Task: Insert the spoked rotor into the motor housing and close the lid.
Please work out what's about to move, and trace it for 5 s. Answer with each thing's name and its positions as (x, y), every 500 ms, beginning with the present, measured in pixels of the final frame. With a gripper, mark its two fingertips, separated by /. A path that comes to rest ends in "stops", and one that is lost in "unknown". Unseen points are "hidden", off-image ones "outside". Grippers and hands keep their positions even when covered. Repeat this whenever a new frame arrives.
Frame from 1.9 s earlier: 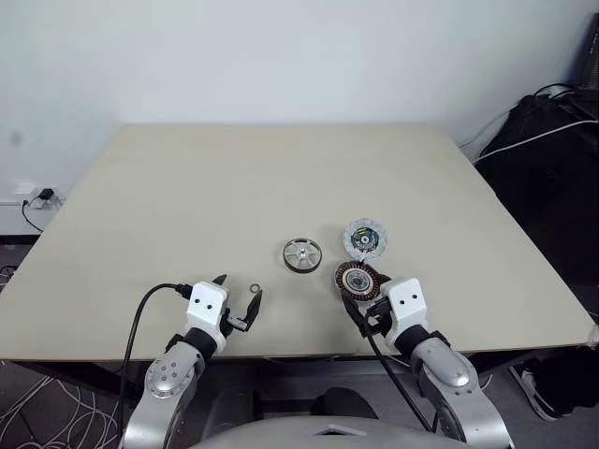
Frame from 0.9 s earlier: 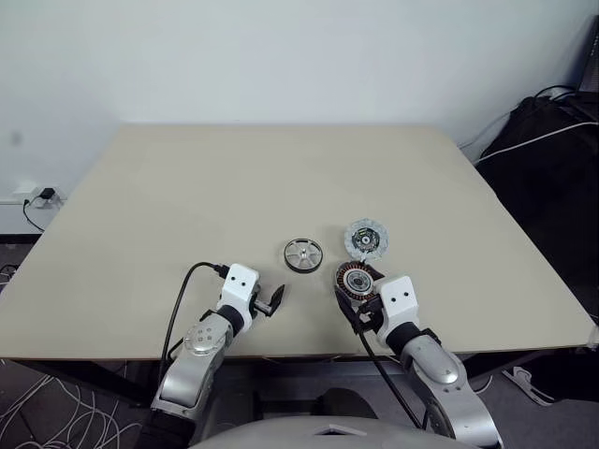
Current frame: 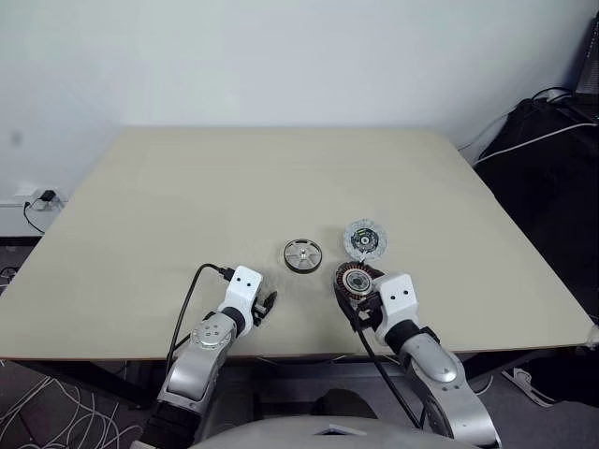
left gripper: (253, 283)/(277, 291) (256, 274)/(263, 276) (303, 256)/(308, 258) (344, 266)/(348, 269) (358, 275)/(362, 279) (356, 276)/(360, 281) (351, 275)/(358, 286) (307, 269)/(312, 276) (263, 263)/(267, 266) (246, 264)/(250, 265) (259, 274)/(263, 276)
right gripper: (334, 284)/(366, 266) (334, 283)/(367, 265) (331, 303)/(366, 286) (333, 311)/(369, 293) (334, 312)/(372, 295) (335, 311)/(373, 295) (336, 311)/(373, 295) (343, 297)/(368, 285) (349, 283)/(363, 275) (351, 275)/(359, 271) (351, 277)/(358, 273)

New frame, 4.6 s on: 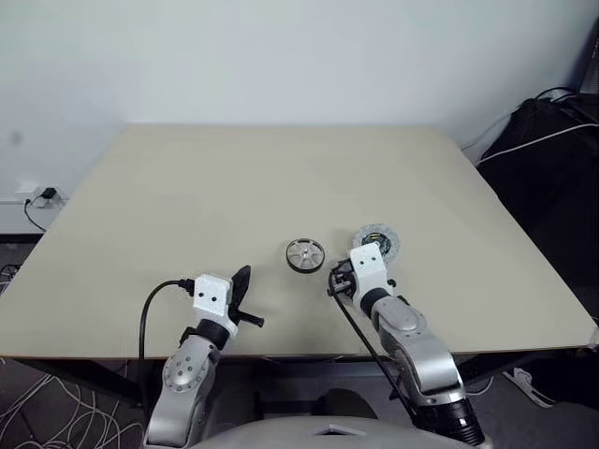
spoked metal rotor: (303, 255) (303, 255) (303, 255) (303, 255) (303, 255) (303, 255) (303, 255) (303, 255) (303, 255) (307, 254) (324, 243)
left gripper: (246, 265)/(251, 266) (262, 277)/(266, 279) (270, 283)/(273, 284) (270, 280)/(274, 282) (265, 275)/(269, 277) (259, 273)/(263, 275) (261, 273)/(264, 275) (261, 275)/(265, 277) stops
right gripper: (351, 275)/(358, 271) (351, 277)/(358, 273) (353, 280)/(359, 276) (355, 279)/(361, 275) (346, 273)/(353, 269) (325, 276)/(332, 271) (313, 269)/(321, 263) (308, 267)/(316, 257) (310, 266)/(316, 256) (312, 265)/(315, 258) (322, 258)/(326, 251)

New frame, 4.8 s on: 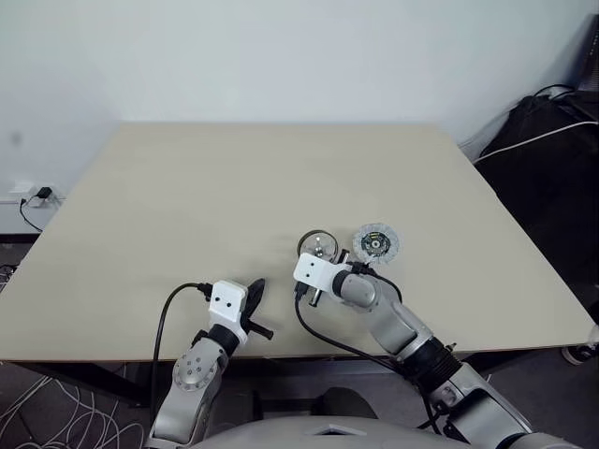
spoked metal rotor: (317, 248) (333, 235) (361, 262) (370, 274) (364, 275) (360, 279) stops
left gripper: (261, 278)/(265, 280) (262, 282)/(266, 283) (264, 288)/(268, 289) (268, 290)/(271, 292) (272, 285)/(276, 287) stops
right gripper: (315, 263)/(319, 256) (332, 251)/(336, 244) (358, 274)/(361, 268) (368, 283)/(371, 277) (365, 283)/(368, 276) (363, 276)/(369, 267) (356, 277)/(364, 268) (357, 285)/(364, 276) (368, 292)/(374, 278) (366, 296)/(372, 275) (364, 299)/(369, 272)

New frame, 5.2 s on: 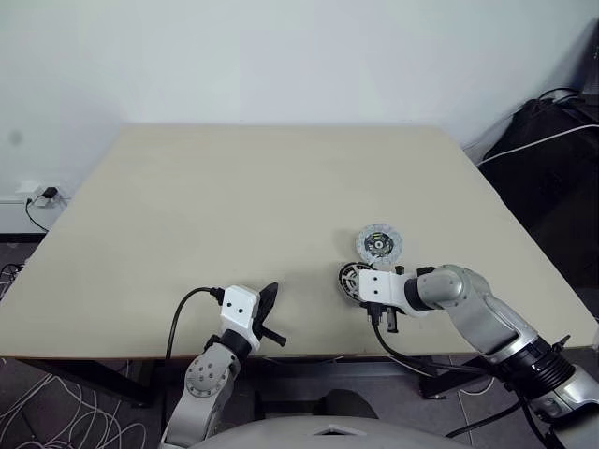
spoked metal rotor: (360, 281) (364, 284) (341, 283) (332, 276) (330, 277) (329, 277) (330, 278) (330, 279) (331, 281) (327, 281) (326, 280)
motor housing with copper coils: (360, 283) (363, 287) (341, 286) (331, 280) (329, 281) stops
round gray lid with circuit board: (379, 245) (386, 250) (372, 265) (373, 259) (373, 258) (373, 258) (373, 261) (374, 268) (376, 276) stops
right gripper: (362, 299)/(368, 271) (361, 304)/(374, 272) (329, 304)/(356, 274) (318, 292)/(343, 264) (322, 288)/(337, 262) (339, 296)/(346, 272) (337, 297)/(345, 273) (336, 296)/(343, 274) (335, 294)/(341, 275) (328, 292)/(334, 274) (326, 286)/(335, 270)

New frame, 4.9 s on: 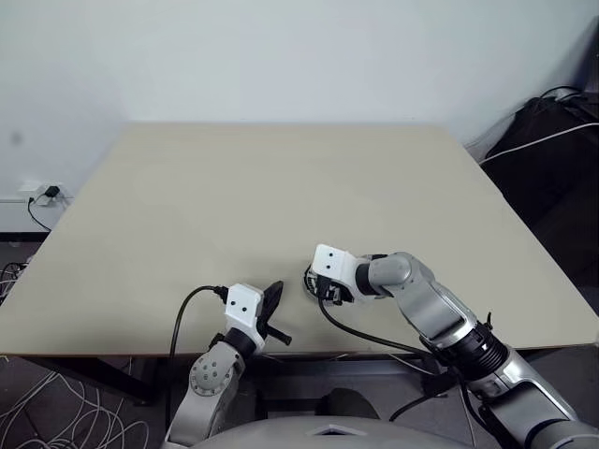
round gray lid with circuit board: (375, 277) (375, 277) (373, 275) (371, 273) (337, 268) (322, 278) stops
right gripper: (319, 288)/(328, 271) (353, 275)/(360, 265) (365, 284)/(374, 275) (376, 289)/(387, 280) (339, 274)/(351, 270) (314, 274)/(330, 268) (305, 287)/(322, 266) (305, 285)/(327, 256) (311, 283)/(333, 257) (312, 283)/(334, 260) (314, 283)/(335, 263)

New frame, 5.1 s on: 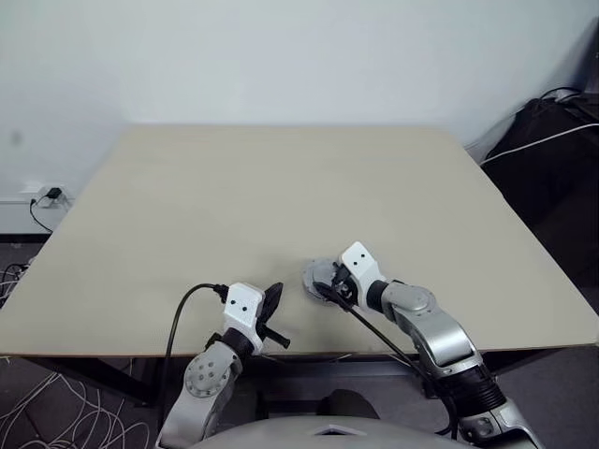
left gripper: (280, 282)/(284, 283) (275, 283)/(279, 285) (273, 285)/(277, 286) (274, 286)/(277, 288) (274, 286)/(278, 288) (274, 286)/(278, 288) (274, 285)/(278, 287) (273, 285)/(277, 287) (273, 285)/(277, 287) (274, 276)/(278, 278) (288, 243)/(292, 246)

